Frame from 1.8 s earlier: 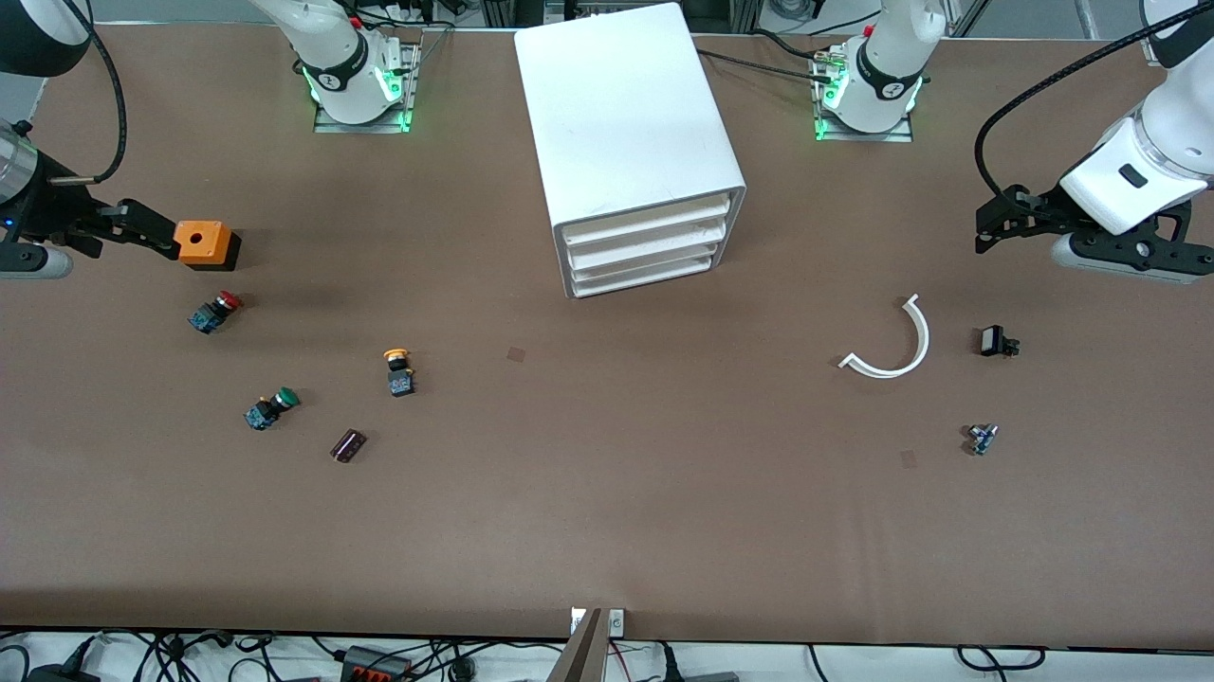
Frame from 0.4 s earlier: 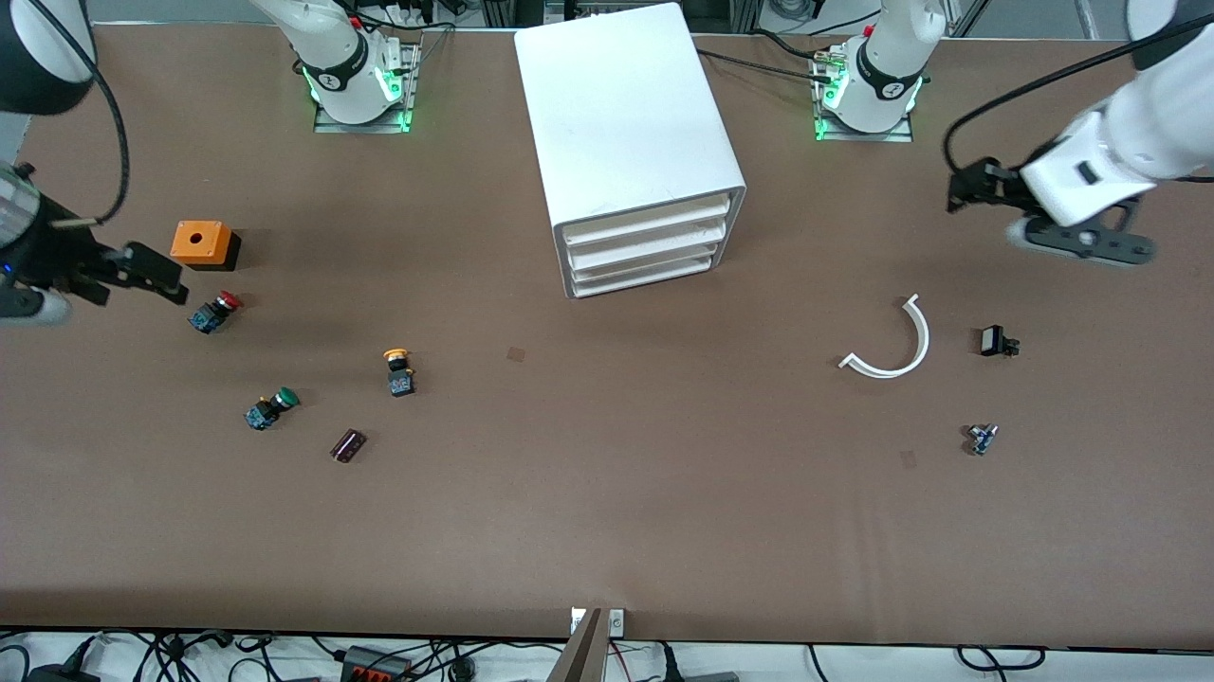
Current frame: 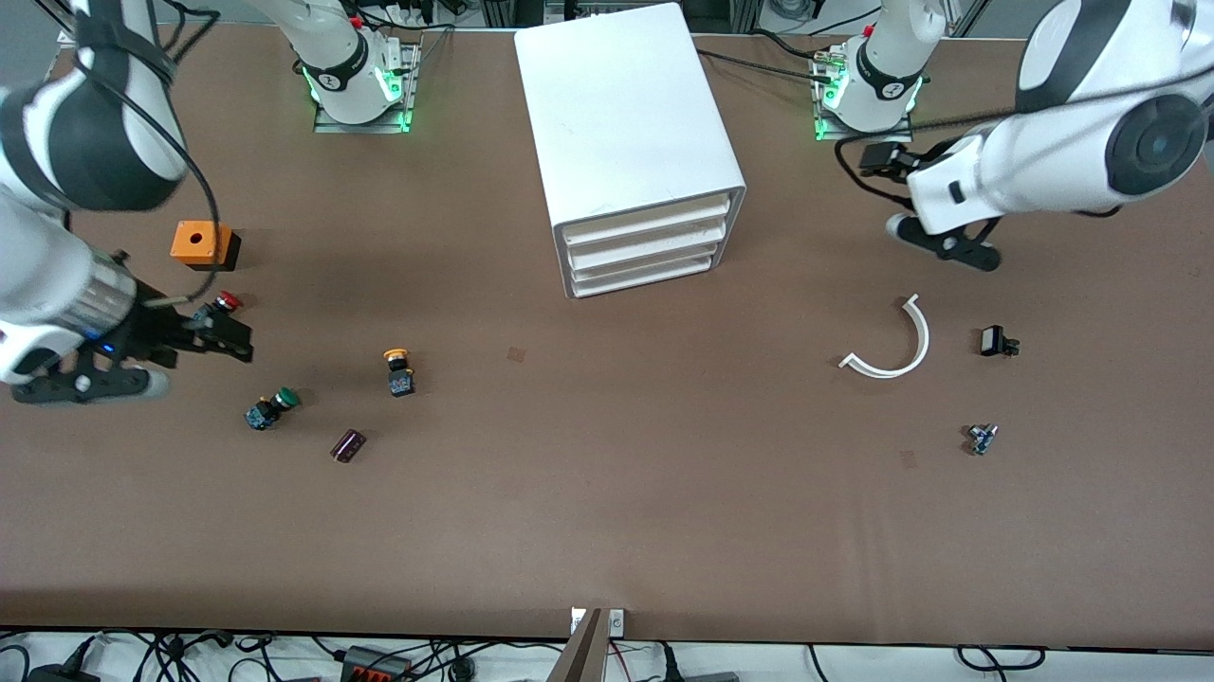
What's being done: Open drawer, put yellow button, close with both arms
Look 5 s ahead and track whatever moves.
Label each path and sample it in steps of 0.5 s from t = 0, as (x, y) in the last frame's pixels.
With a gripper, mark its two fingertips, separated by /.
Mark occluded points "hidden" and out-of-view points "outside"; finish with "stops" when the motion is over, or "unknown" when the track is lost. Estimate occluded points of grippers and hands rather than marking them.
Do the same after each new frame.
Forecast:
yellow push button: (398, 371) (398, 371) (398, 371) (398, 371) (398, 371) (398, 371) (394, 382) (385, 402) hidden hidden hidden
white drawer: (647, 220) (647, 220) (647, 220) (647, 220) (647, 220) (649, 224) (654, 240) (662, 263) stops
robot's left gripper: (864, 170)/(921, 193) (757, 208)/(793, 235) (706, 219)/(719, 251) (685, 217)/(691, 241) (673, 209)/(677, 225) (674, 214)/(675, 218) (683, 250)/(684, 254) (699, 303)/(700, 308) (729, 303)/(739, 325) (784, 282)/(824, 300) (850, 288)/(911, 297)
robot's right gripper: (178, 362)/(248, 356) (275, 388)/(335, 380) (333, 390)/(388, 378) (361, 395)/(411, 381) (371, 390)/(419, 376) (383, 379)/(418, 369) (387, 392)/(408, 385) (368, 425)/(395, 416) (475, 374)/(503, 363) (578, 309)/(607, 299) (637, 281)/(664, 272)

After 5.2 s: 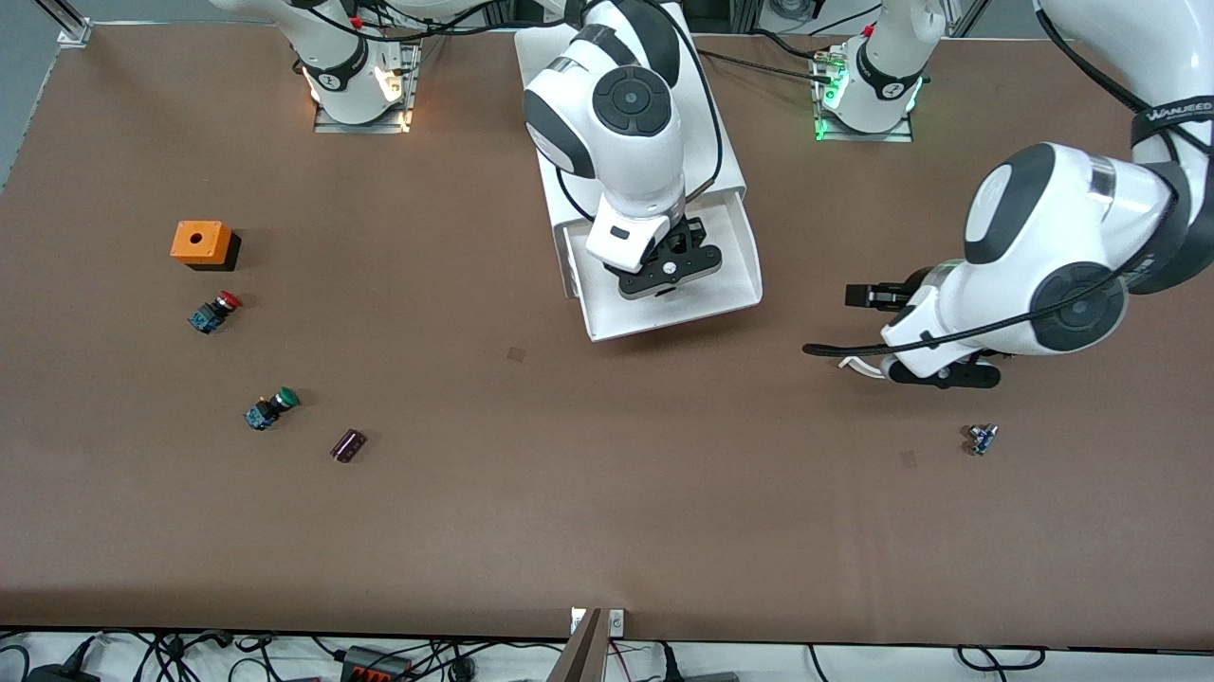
yellow push button: hidden hidden hidden (664, 277) (664, 277) (664, 277) (663, 275) (649, 241) hidden hidden hidden
white drawer: (662, 263) (662, 263) (662, 263) (662, 263) (662, 263) (662, 263) (662, 262) (654, 242) (649, 223) stops
robot's left gripper: (856, 295)/(919, 299) (878, 322)/(941, 322) (874, 322)/(938, 322) (806, 345)/(867, 337) (715, 349)/(771, 336) (679, 346)/(734, 332) (665, 336)/(718, 324) (640, 297)/(693, 287) (621, 258)/(674, 249) (615, 241)/(669, 231) (640, 261)/(695, 254)
robot's right gripper: (643, 278)/(669, 270) (655, 280)/(681, 273) (628, 292)/(688, 277) (477, 364)/(544, 363) (265, 400)/(332, 404) (169, 363)/(238, 369) (74, 319)/(147, 323) (86, 286)/(160, 288) (98, 259)/(169, 260) stops

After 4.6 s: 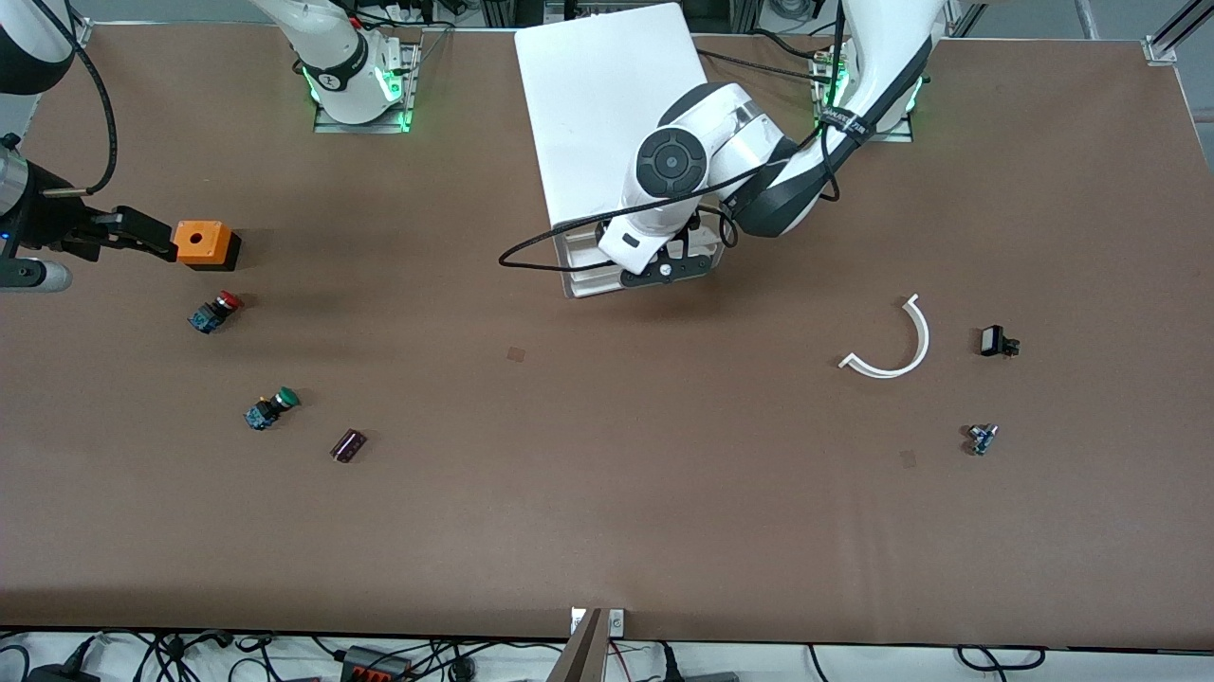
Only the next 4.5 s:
robot's left gripper: (615, 241)/(669, 231) (662, 273)/(719, 268) (796, 304)/(863, 308) (922, 280)/(999, 291) (980, 269)/(1057, 273) (965, 248)/(1040, 256) stops

